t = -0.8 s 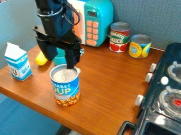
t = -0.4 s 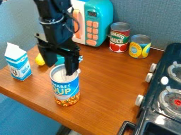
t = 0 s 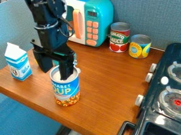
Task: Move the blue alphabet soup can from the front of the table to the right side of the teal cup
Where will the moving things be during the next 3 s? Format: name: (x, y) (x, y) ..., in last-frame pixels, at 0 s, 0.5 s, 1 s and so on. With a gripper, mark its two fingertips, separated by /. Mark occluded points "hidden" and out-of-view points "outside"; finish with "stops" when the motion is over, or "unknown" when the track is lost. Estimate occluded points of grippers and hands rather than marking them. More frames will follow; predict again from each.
blue alphabet soup can: (66, 85) (66, 85) (66, 85) (73, 78) (96, 63) (99, 62) (101, 61)
black robot gripper: (48, 70)/(64, 78) (38, 78)/(56, 87) (39, 82)/(57, 91) (53, 79)/(69, 87) (80, 61)/(93, 68) (76, 51)/(91, 57) (74, 44)/(89, 51)

